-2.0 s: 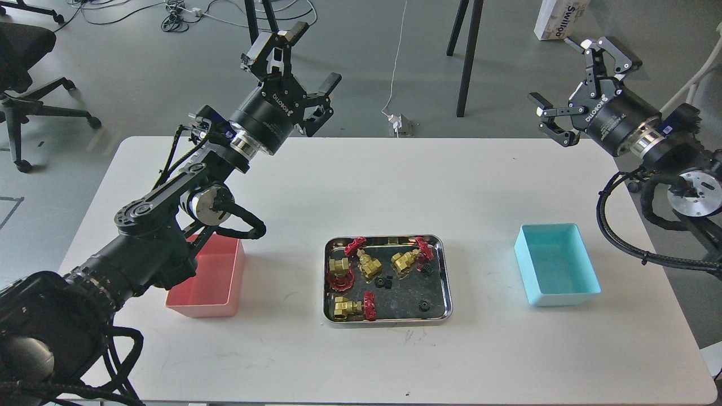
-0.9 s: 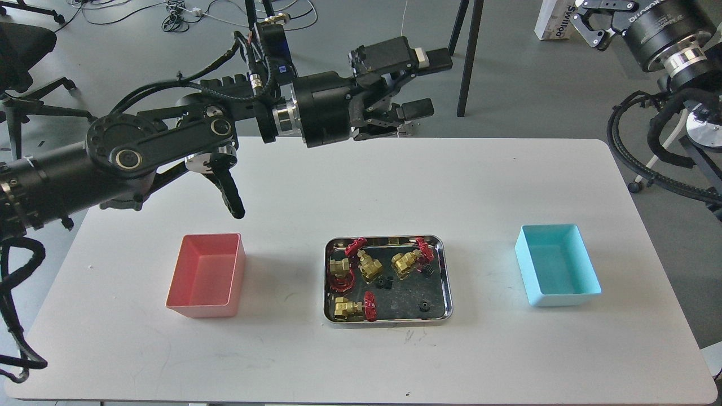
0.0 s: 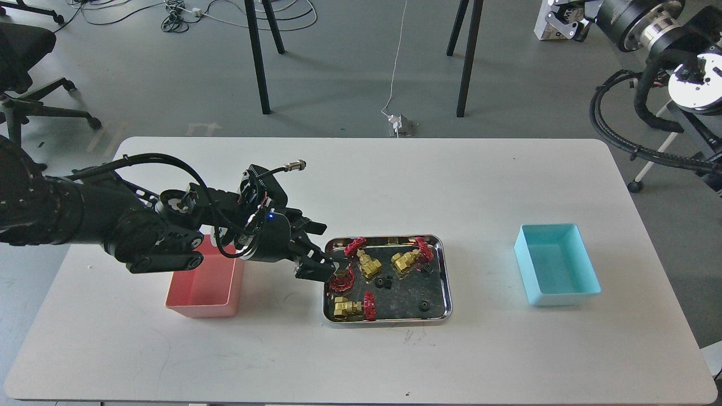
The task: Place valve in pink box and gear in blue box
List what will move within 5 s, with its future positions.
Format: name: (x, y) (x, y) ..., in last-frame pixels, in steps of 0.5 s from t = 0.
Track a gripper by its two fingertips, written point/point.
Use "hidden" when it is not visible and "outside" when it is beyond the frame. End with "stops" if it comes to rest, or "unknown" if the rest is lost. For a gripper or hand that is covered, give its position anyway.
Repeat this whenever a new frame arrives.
brass valve with red handwheel: (340, 274) (340, 274) (340, 274) (341, 273) (343, 268) (330, 243) (244, 229) (208, 252) (204, 260) (209, 266) (208, 268)
robot's left gripper: (339, 263)/(316, 232) (342, 282)/(320, 252) (345, 274)/(328, 253) (339, 270)/(331, 259) (338, 266)/(333, 259) (331, 243)/(325, 236) (233, 213)/(227, 207) (195, 250)/(188, 245) (196, 256)/(189, 251) (201, 266)/(190, 259) (209, 260)/(186, 244)
robot's right gripper: outside outside/(543, 9) outside/(542, 21) outside/(542, 27) outside/(543, 27) outside/(545, 29) outside/(526, 7) outside/(529, 5) outside/(527, 23) outside/(530, 35) outside/(528, 42)

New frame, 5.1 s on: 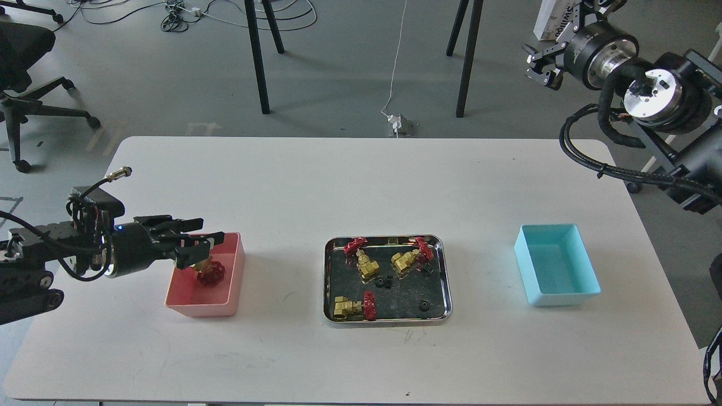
small black gear: (424, 306) (424, 306) (424, 306) (424, 306) hidden hidden hidden hidden hidden hidden (474, 221)
robot's left gripper: (215, 238)/(191, 224) (278, 50)/(278, 85) (321, 32)/(339, 76) (327, 51)/(345, 94) (328, 60)/(348, 103) (326, 65)/(346, 108) (325, 71)/(344, 113) (324, 75)/(343, 116) (322, 82)/(341, 123) stops
robot's right gripper: outside/(522, 45) (440, 144)/(477, 157) (420, 258)/(450, 232) (421, 305)/(439, 280) (413, 307)/(428, 286) (419, 307)/(434, 287) (412, 314)/(426, 294) (414, 313)/(426, 297) (417, 310)/(425, 299) (419, 308)/(422, 304) (474, 217)/(477, 215)

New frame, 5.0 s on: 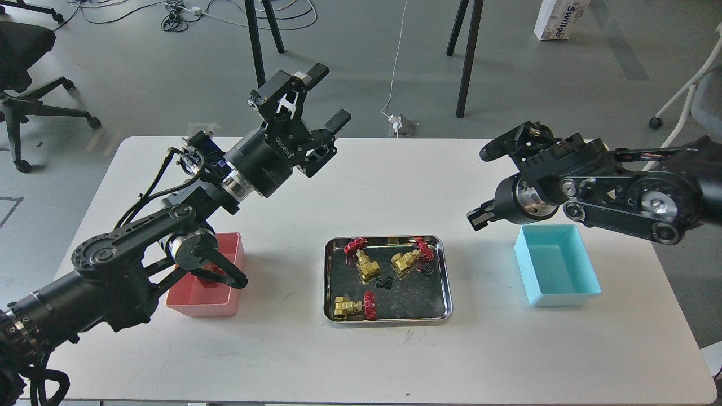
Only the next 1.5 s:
small black gear: (474, 221) (567, 220) (563, 237) hidden
robot's left gripper: (327, 83)/(346, 125) (343, 85)/(363, 127) (339, 82)/(358, 123) (295, 49)/(321, 92)
robot's right gripper: (478, 214)/(481, 212) (567, 232)/(576, 230) (543, 228)/(588, 223) (538, 29)/(519, 84)

